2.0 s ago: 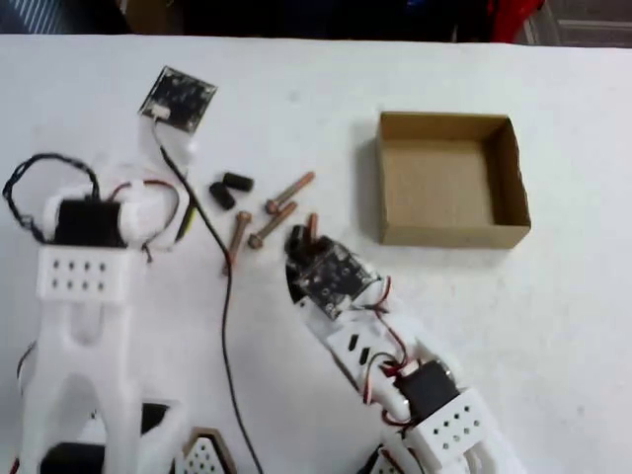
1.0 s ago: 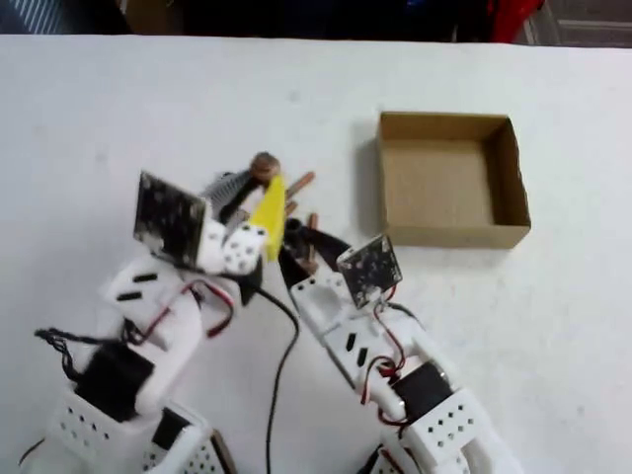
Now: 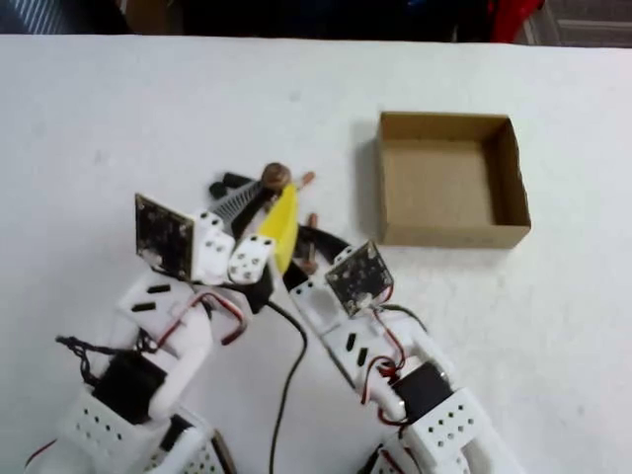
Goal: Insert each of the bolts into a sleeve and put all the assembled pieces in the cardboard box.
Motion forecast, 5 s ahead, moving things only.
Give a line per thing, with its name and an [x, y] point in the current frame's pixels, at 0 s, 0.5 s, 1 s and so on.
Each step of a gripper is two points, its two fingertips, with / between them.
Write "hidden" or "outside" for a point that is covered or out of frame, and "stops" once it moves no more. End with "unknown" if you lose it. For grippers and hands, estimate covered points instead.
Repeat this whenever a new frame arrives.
copper bolt: [276, 182] [270, 183] [273, 186] [281, 210] [287, 225] [290, 232] hidden [382, 213] [422, 185] [434, 178] [425, 178]
black sleeve: [293, 233] [293, 231] [293, 233] [291, 235] [291, 238] [291, 240] hidden [381, 219] [420, 192] hidden hidden
left gripper: [267, 182]/[291, 186] [260, 182]/[284, 185] [263, 185]/[286, 189] [272, 212]/[294, 216] [272, 214]/[321, 235] [256, 197]/[329, 227] [206, 184]/[271, 202] [140, 206]/[168, 208] [128, 240]/[145, 239] [149, 274]/[166, 275] [153, 280]/[171, 281]
right gripper: [281, 242]/[300, 228] [281, 242]/[300, 228] [281, 243]/[299, 229] [280, 245]/[299, 231] [281, 244]/[300, 231] [283, 244]/[303, 229] [306, 238]/[327, 224] [359, 226]/[380, 215] [411, 195]/[432, 189] [424, 172]/[445, 169] [422, 166]/[448, 162]

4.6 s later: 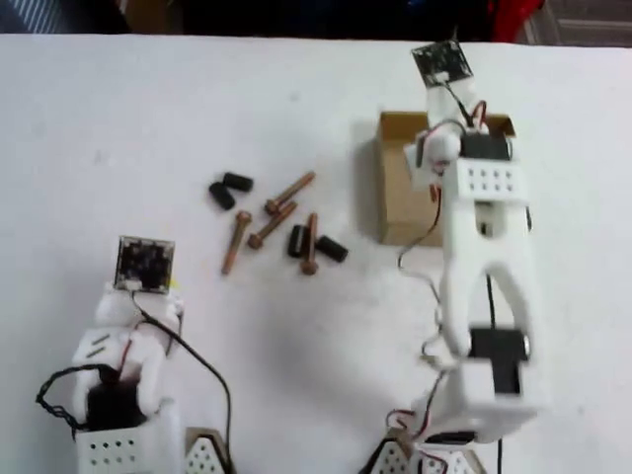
copper bolt: [434, 176] [423, 179] [411, 181] [401, 184] [398, 186] [398, 186] [398, 186] [398, 186] hidden [398, 186] [392, 185]
right gripper: [425, 168]/[445, 165] [422, 165]/[449, 162] [419, 163]/[452, 159] [421, 155]/[458, 150] [440, 124]/[474, 120] [465, 118]/[497, 115] [475, 124]/[507, 121] [446, 155]/[475, 145] [380, 209]/[405, 188] [362, 241]/[385, 216] [342, 251]/[363, 226]

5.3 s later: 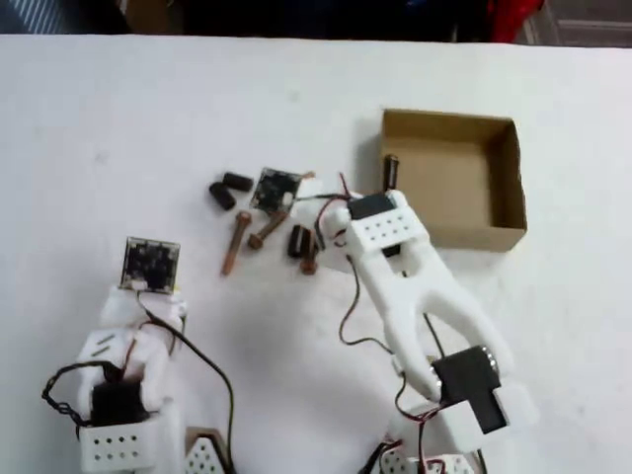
right gripper: [330, 258]/[350, 231] [328, 254]/[348, 227] [327, 251]/[347, 223] [321, 257]/[341, 230] [316, 262]/[336, 236] [319, 258]/[338, 236] [323, 257]/[337, 239] [326, 245]/[339, 229] [336, 225]/[350, 209] [358, 225]/[374, 209] [370, 256]/[387, 241]

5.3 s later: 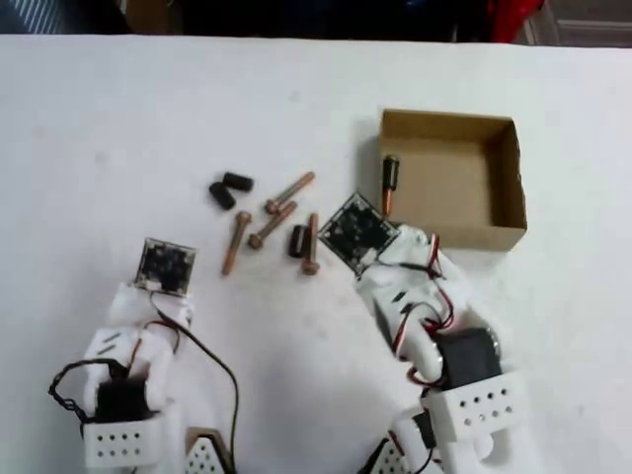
black sleeve: hidden hidden [346, 250] [345, 252] [345, 254] [345, 256] [345, 256] [345, 256] [344, 257] [334, 259] [308, 261]
copper bolt: [236, 242] [236, 242] [236, 242] [235, 242] [235, 242] [233, 242] hidden hidden hidden [216, 221] [194, 237]
copper bolt: [272, 225] [272, 225] [272, 225] [272, 225] [272, 225] [272, 225] [274, 227] [278, 229] [282, 231] stops
left gripper: [158, 286]/[176, 290] [142, 261]/[169, 271] [164, 245]/[190, 257] [186, 238]/[210, 248] [207, 232]/[228, 240] [223, 228]/[242, 234] [227, 231]/[245, 238] [232, 235]/[251, 243] [228, 210]/[250, 219] [212, 208]/[235, 218] [187, 229]/[208, 238]
right gripper: [367, 267]/[383, 252] [337, 271]/[356, 256] [331, 257]/[352, 242] [330, 255]/[352, 240] [330, 257]/[352, 242] [330, 259]/[352, 244] [330, 259]/[352, 244] [330, 259]/[352, 244] [329, 259]/[351, 245] [319, 261]/[340, 245] [293, 264]/[314, 247]

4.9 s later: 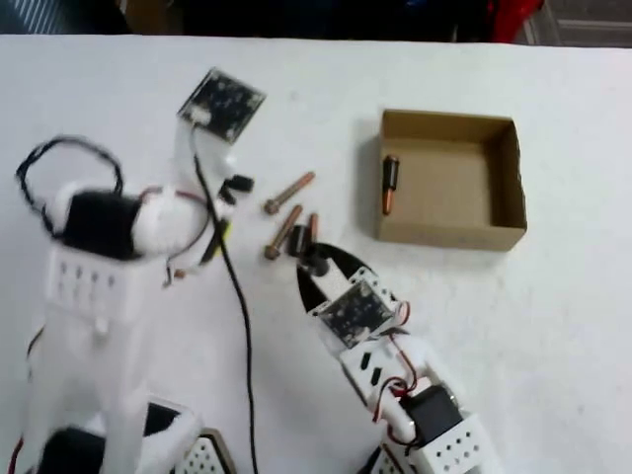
black sleeve: [314, 261] [281, 265] stops
copper bolt: [192, 243] [202, 213] [209, 194] [216, 174] [251, 169] [256, 177] [260, 192] [263, 211] [267, 223] [273, 233] [277, 240]
left gripper: [186, 235]/[206, 245] [194, 203]/[213, 209] [199, 186]/[222, 192] [204, 168]/[230, 175] [238, 163]/[266, 169] [244, 171]/[270, 177] [248, 187]/[274, 193] [251, 207]/[277, 212] [255, 218]/[281, 222] [262, 229]/[286, 235] [266, 233]/[291, 243]
right gripper: [299, 264]/[320, 246] [267, 268]/[289, 251] [265, 265]/[287, 248] [263, 263]/[285, 245] [263, 263]/[285, 245] [264, 267]/[287, 247] stops

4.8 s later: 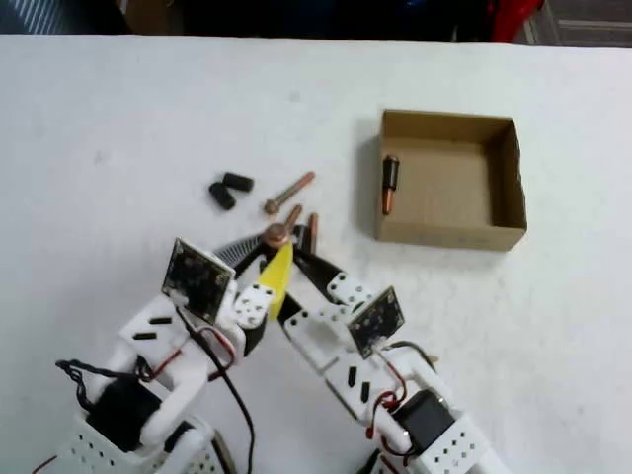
black sleeve: [278, 262] [279, 262] [281, 265] [282, 266] [319, 257] [360, 227] [377, 202] hidden hidden hidden [406, 174]
copper bolt: [276, 240] [278, 241] [281, 254] [282, 258] [319, 249] [361, 219] [398, 185] [426, 170] [416, 175] [407, 182] [407, 183]
left gripper: [266, 236]/[289, 243] [266, 228]/[292, 243] [254, 222]/[308, 250] [193, 209]/[214, 218] [152, 215]/[160, 217] [147, 234]/[157, 235] [156, 249]/[167, 249] [162, 257]/[174, 258] [164, 261]/[176, 261] stops
right gripper: [266, 270]/[289, 249] [268, 269]/[291, 248] [269, 270]/[292, 250] [270, 269]/[294, 252] [306, 257]/[331, 244] [346, 227]/[371, 216] [385, 189]/[409, 182] [417, 164]/[439, 161] [405, 166]/[430, 164] [396, 171]/[425, 167] [406, 154]/[436, 150]

